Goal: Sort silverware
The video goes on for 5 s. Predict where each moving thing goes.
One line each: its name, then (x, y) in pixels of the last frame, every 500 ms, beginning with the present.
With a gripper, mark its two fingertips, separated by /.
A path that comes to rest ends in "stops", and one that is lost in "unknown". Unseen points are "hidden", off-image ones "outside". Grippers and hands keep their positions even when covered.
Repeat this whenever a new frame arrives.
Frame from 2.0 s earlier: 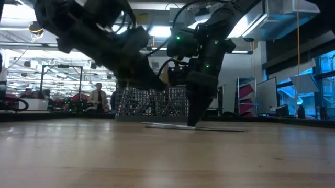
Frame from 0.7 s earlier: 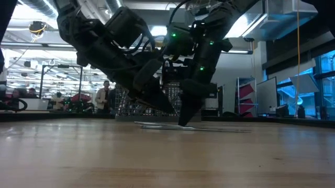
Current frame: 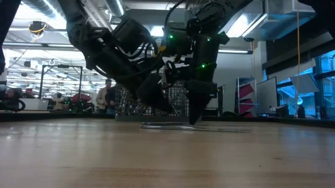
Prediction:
robot's left gripper: (169, 109)/(172, 110) (166, 111)/(169, 111) (159, 119)/(161, 120) (152, 125)/(153, 125) (151, 127)/(152, 127) (151, 127)/(152, 127) (151, 127)/(152, 127) (158, 123)/(158, 123) (165, 117)/(165, 117) (165, 115)/(167, 116) (158, 122)/(157, 124)
robot's right gripper: (192, 124)/(192, 122) (198, 122)/(197, 120) (190, 122)/(187, 120) (186, 121)/(184, 119) (186, 120)/(184, 119) (185, 124)/(182, 121) (191, 126)/(187, 123) (194, 126)/(193, 126) (196, 127)/(196, 127) (188, 126)/(188, 126) (186, 127)/(186, 127)

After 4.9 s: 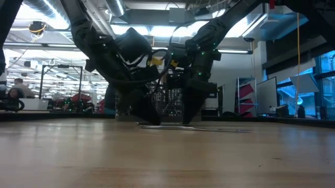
robot's left gripper: (159, 121)/(159, 124) (153, 122)/(155, 124) (148, 129)/(149, 129) stops
robot's right gripper: (186, 126)/(186, 126) (186, 131)/(186, 131) (183, 126)/(183, 126) (180, 107)/(180, 107) (210, 109)/(208, 110) (211, 110)/(207, 108) (228, 101)/(223, 99) (245, 105)/(241, 102) (223, 114)/(223, 114) (231, 103)/(231, 102) (227, 120)/(224, 116)

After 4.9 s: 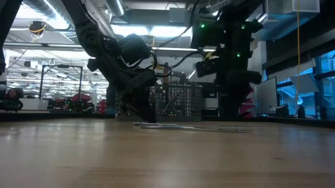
robot's right gripper: (230, 118)/(227, 116) (223, 124)/(219, 117) (218, 131)/(216, 123) (216, 129)/(214, 120) (218, 138)/(216, 131) (215, 135)/(215, 134) (215, 130)/(215, 129) (218, 131)/(217, 130) (221, 129)/(217, 124) (212, 125)/(209, 120) (209, 129)/(206, 126)

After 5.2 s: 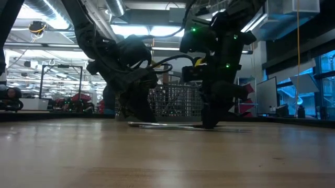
silver table knife: (172, 125) (171, 125) (169, 125) (169, 125) (169, 125) (169, 125) (169, 125) (170, 125) (170, 125) (165, 125) (165, 125)
robot's left gripper: (150, 128)/(150, 128) (162, 119)/(162, 119) (157, 124)/(157, 124) (158, 124)/(158, 123) (162, 121)/(163, 121) (156, 127)/(156, 127) (160, 124)/(160, 124) (166, 118)/(165, 120) (160, 122)/(159, 124) (142, 135)/(141, 135) (144, 134)/(144, 134)
robot's right gripper: (213, 135)/(209, 131) (214, 139)/(213, 138) (205, 132)/(204, 130) (205, 132)/(202, 129) (206, 132)/(203, 129) (205, 132)/(202, 129) (206, 133)/(203, 130) (207, 133)/(204, 130) (207, 133)/(204, 130) (204, 126)/(201, 124) (192, 96)/(190, 96)

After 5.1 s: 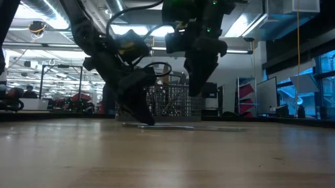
silver table knife: (165, 125) (166, 124) (166, 123) (166, 122) (166, 121) (166, 120) (168, 121) (182, 112) (192, 85) (191, 49) (192, 56)
robot's left gripper: (146, 133)/(147, 132) (151, 128)/(153, 126) (151, 126)/(153, 124) (152, 126)/(153, 123) (152, 125)/(153, 122) (153, 122)/(155, 119) (153, 122)/(154, 119) (158, 104)/(159, 101) (150, 69)/(151, 67) (128, 62)/(129, 60) (122, 72)/(123, 70)
robot's right gripper: (194, 96)/(192, 96) (202, 87)/(199, 88) (187, 111)/(184, 107) (190, 122)/(187, 117) (189, 123)/(186, 118) (186, 129)/(183, 124) (184, 129)/(183, 129) (200, 121)/(200, 121) (206, 76)/(206, 76) (200, 43)/(200, 43) (204, 52)/(203, 52)

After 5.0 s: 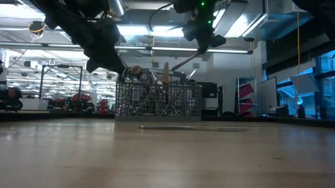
silver table knife: (193, 57) (185, 71) (178, 80) (178, 80) (173, 78) (172, 82) (169, 93) stops
robot's left gripper: (123, 72)/(124, 70) (124, 71)/(125, 69) (124, 71)/(125, 69) (124, 71)/(125, 69) (124, 71)/(125, 69) (124, 71)/(125, 69) (124, 71)/(125, 69) (125, 70)/(126, 67) (154, 43)/(154, 40) (179, 79)/(179, 77) (180, 98)/(180, 97)
robot's right gripper: (203, 53)/(203, 53) (195, 61)/(195, 61) (188, 68)/(187, 68) (187, 68)/(186, 68) (182, 67)/(180, 66) (180, 67)/(179, 67) (181, 69)/(176, 65) (188, 44)/(184, 38) (218, 14)/(215, 20) (240, 86)/(235, 85) (234, 123)/(230, 119)

